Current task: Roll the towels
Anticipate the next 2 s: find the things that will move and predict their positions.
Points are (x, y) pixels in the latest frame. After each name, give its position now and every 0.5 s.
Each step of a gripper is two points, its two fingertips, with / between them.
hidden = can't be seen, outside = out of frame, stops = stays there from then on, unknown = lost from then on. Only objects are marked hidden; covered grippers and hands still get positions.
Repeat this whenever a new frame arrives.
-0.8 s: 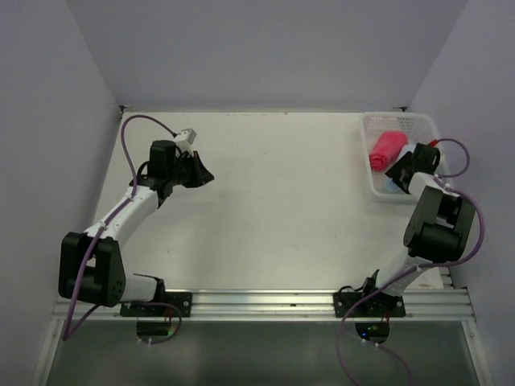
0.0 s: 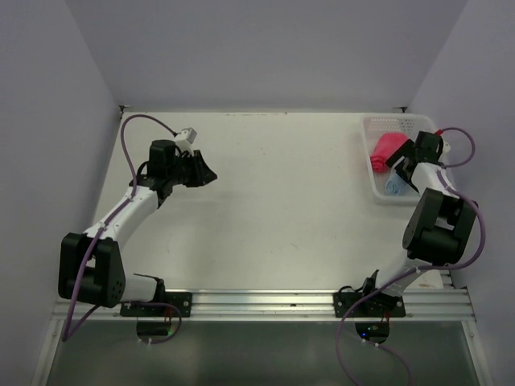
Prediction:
robot's left gripper: (212, 177)/(216, 176) (193, 167)/(216, 167) (165, 159)/(193, 157) (163, 160)/(191, 159) unknown
robot's right gripper: (392, 166)/(411, 183) (392, 148)/(415, 166) (302, 160)/(329, 159) (312, 167)/(340, 167) unknown

